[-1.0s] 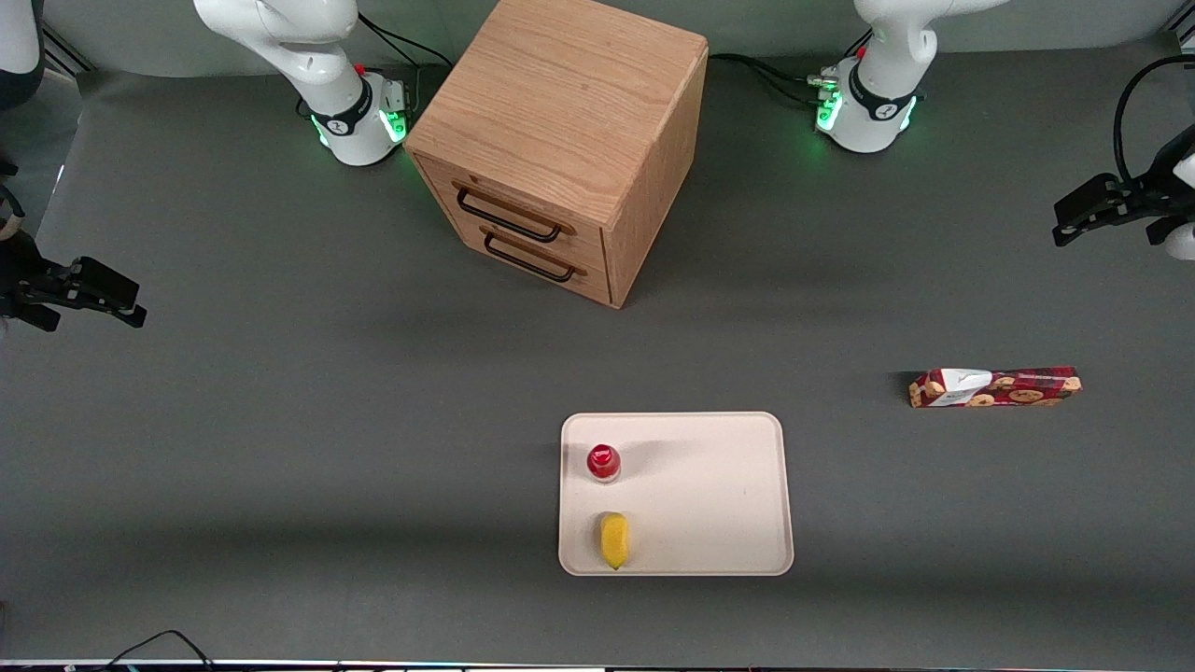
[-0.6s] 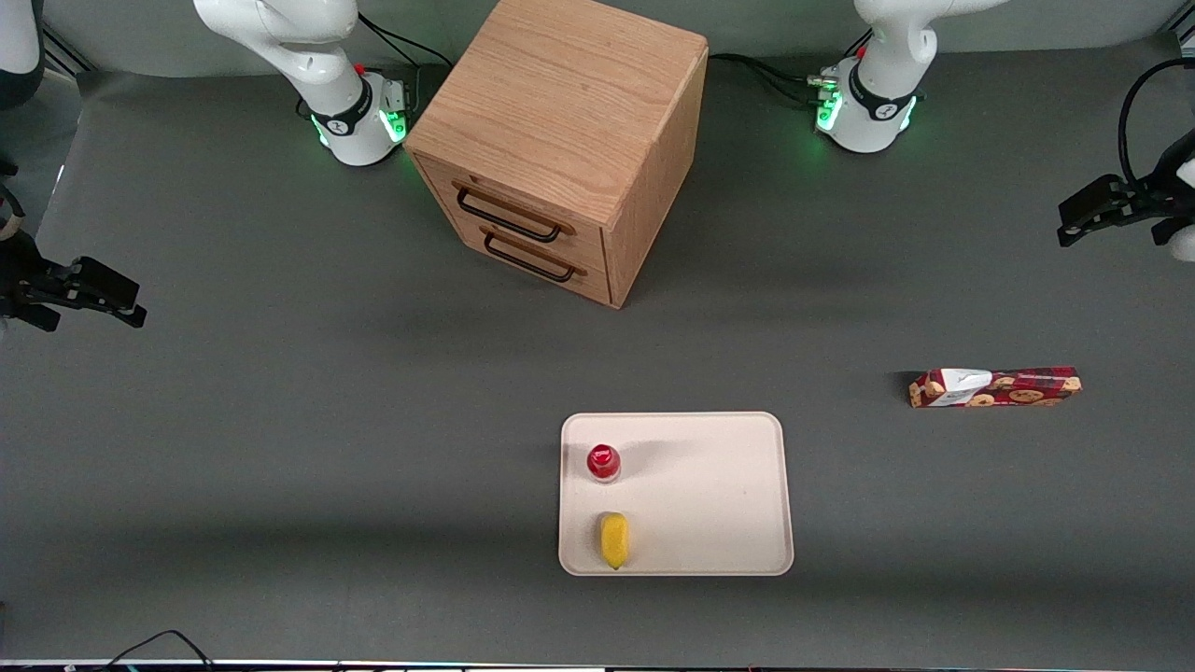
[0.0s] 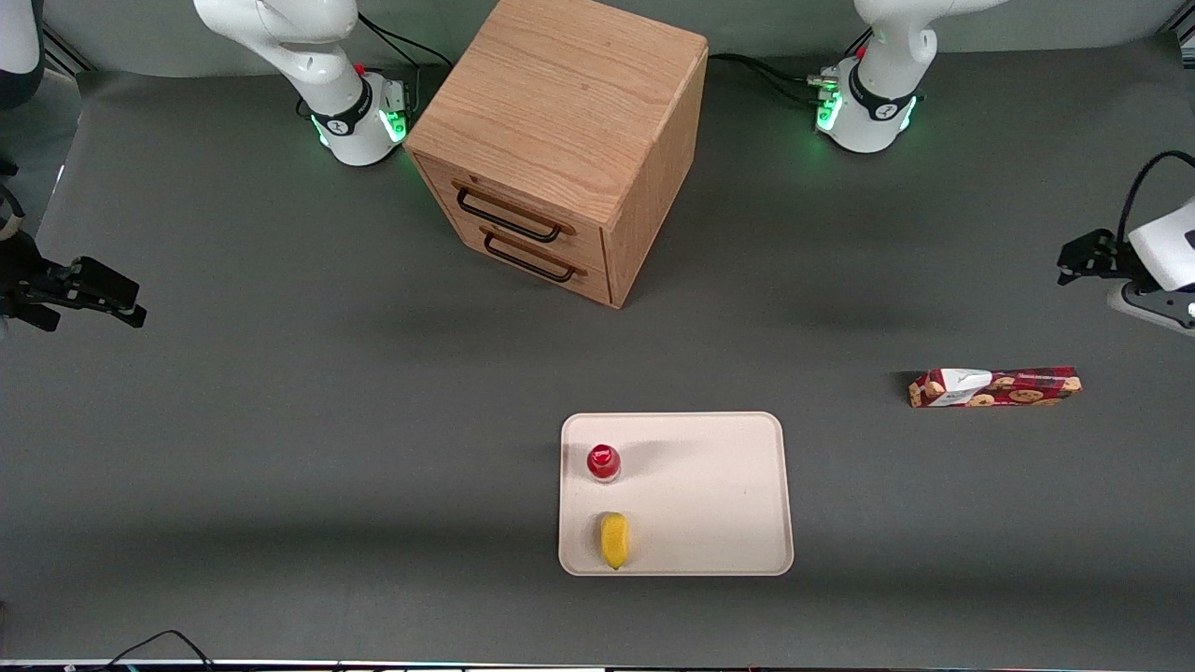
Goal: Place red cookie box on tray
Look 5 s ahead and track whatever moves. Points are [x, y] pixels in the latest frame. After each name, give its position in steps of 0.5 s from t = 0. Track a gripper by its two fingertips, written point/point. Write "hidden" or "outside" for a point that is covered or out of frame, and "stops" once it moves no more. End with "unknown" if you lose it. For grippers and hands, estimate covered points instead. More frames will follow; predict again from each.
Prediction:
red cookie box: [995, 388] [995, 388] [995, 388] [995, 388] [992, 388] [998, 395] [996, 407] [914, 424] [864, 444] [814, 464] [773, 480]
gripper: [1066, 281]/[1141, 308] [1077, 317]/[1124, 367] [1029, 348]/[1055, 399] [996, 361]/[1019, 410] [991, 373]/[1000, 392] [999, 387]/[1000, 389] [1013, 395]/[1015, 397] [905, 417]/[908, 418] [807, 461]/[810, 461] [770, 468]/[772, 468] [762, 476]/[780, 478]

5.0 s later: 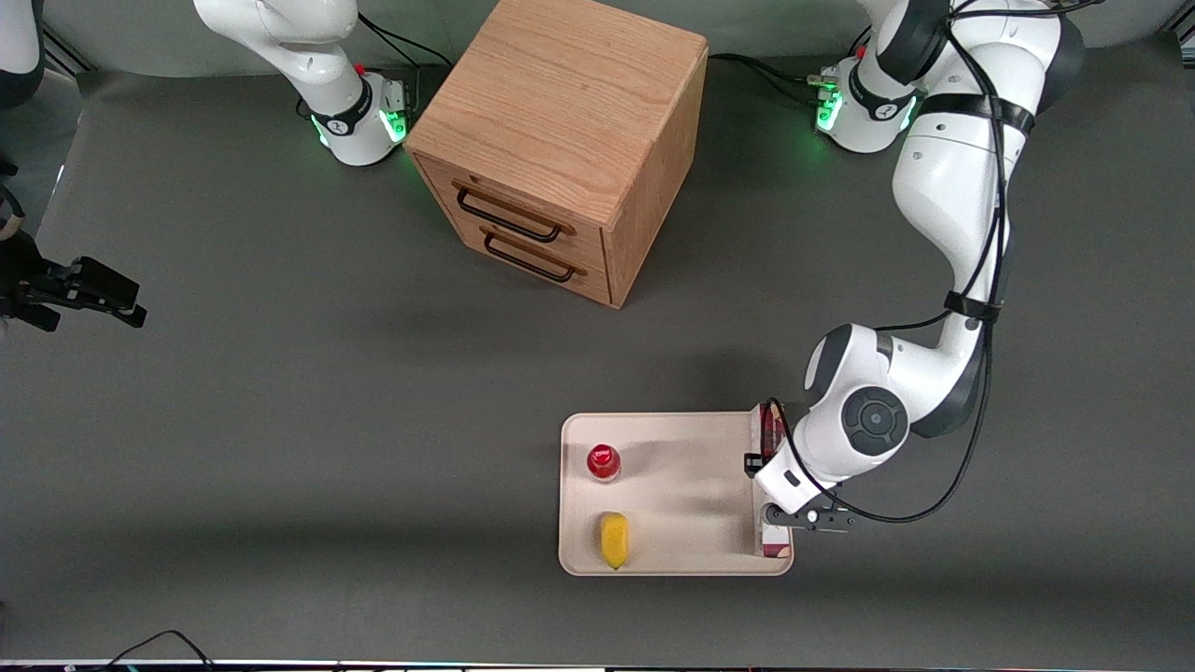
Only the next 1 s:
gripper: [760, 477]/[783, 478] [794, 487]/[854, 490] [972, 402]/[1044, 401]

